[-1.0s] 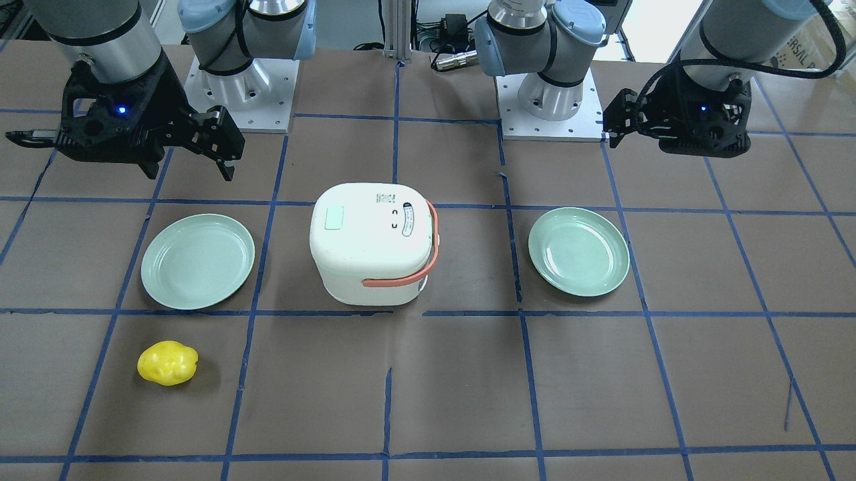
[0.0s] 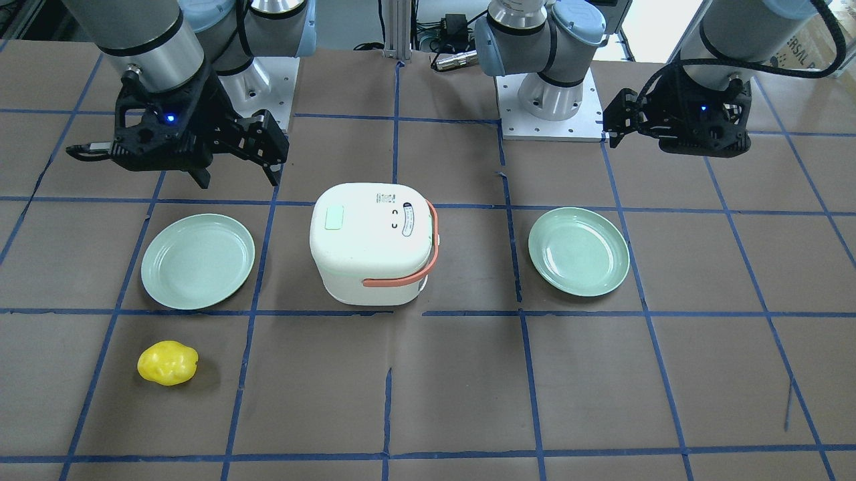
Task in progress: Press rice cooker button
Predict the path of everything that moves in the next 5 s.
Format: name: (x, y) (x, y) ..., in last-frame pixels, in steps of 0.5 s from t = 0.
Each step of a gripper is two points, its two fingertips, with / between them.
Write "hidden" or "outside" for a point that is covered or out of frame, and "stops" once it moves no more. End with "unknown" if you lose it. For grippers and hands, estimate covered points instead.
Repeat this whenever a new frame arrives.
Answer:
robot's right gripper: (272, 182)/(207, 183) (324, 195)/(281, 196) (324, 192)/(323, 192) (326, 198)/(326, 198) (329, 210)/(328, 210) (331, 218)/(330, 218) (334, 220)/(334, 220) (335, 219)/(330, 219) (335, 212)/(295, 212) (292, 212)/(224, 212) (251, 206)/(180, 203)

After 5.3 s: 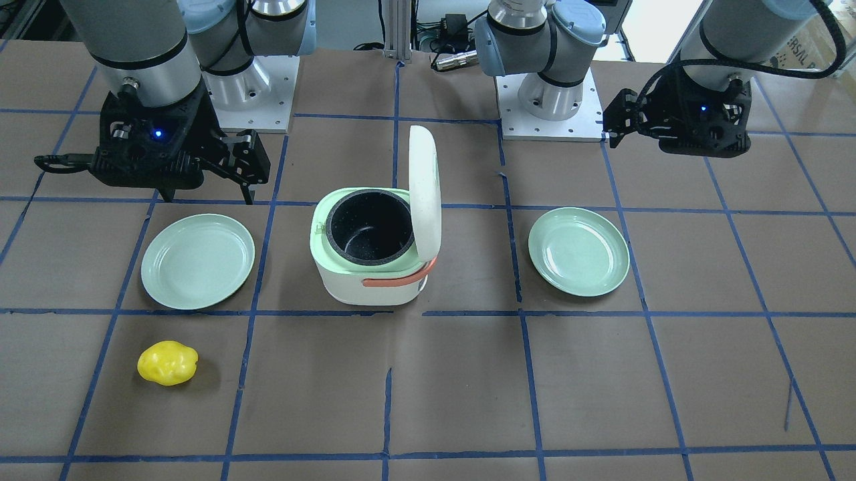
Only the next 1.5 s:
robot's right gripper: (247, 200)/(175, 197) (248, 198)/(175, 198) (263, 193)/(194, 195) (265, 191)/(196, 194)

